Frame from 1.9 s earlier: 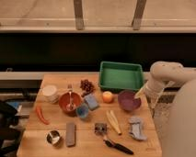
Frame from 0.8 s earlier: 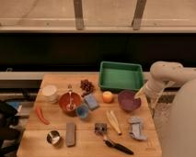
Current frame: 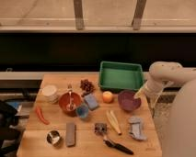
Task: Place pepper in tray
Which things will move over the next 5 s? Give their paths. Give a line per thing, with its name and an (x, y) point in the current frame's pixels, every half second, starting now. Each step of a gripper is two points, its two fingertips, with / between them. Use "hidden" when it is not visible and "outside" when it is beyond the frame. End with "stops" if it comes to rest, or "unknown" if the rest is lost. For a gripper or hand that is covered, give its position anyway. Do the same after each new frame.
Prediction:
robot's right gripper: (137, 97)/(155, 106) (124, 94)/(142, 100) (101, 94)/(119, 95) (77, 101)/(96, 98) (78, 102)/(96, 98) (68, 102)/(86, 95) (42, 106)/(60, 95) (29, 113)/(46, 99) (29, 113)/(46, 100) (31, 115)/(47, 103) (34, 118)/(49, 107)

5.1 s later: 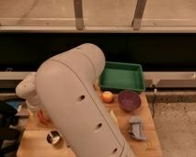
red chili pepper: (41, 116) (41, 116) (41, 116) (42, 114) (43, 113) (44, 112) (43, 96) (63, 87) (77, 86) (85, 84) (92, 78)
robot's right gripper: (34, 119)/(50, 107) (33, 122)/(49, 111) (36, 124)/(51, 114) (42, 120)/(46, 117) (44, 120)/(45, 119) (45, 115)/(46, 114) (45, 99)/(46, 99) (63, 86)/(64, 85) (83, 89)/(85, 88) (82, 89)/(84, 88) (90, 84)/(91, 84)

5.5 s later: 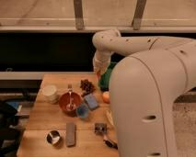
red chili pepper: (99, 72) (106, 72) (107, 74) (116, 77) (116, 78) (111, 76) stops
robot's right gripper: (100, 73)/(101, 74) (106, 74)/(107, 75) (107, 75)/(108, 75) (118, 79)/(118, 80) (116, 78)/(117, 79) (112, 77)/(113, 78) (112, 77)/(114, 78) (112, 77)/(114, 78) (111, 77)/(114, 78) (107, 74)/(119, 80) (106, 73)/(120, 81)

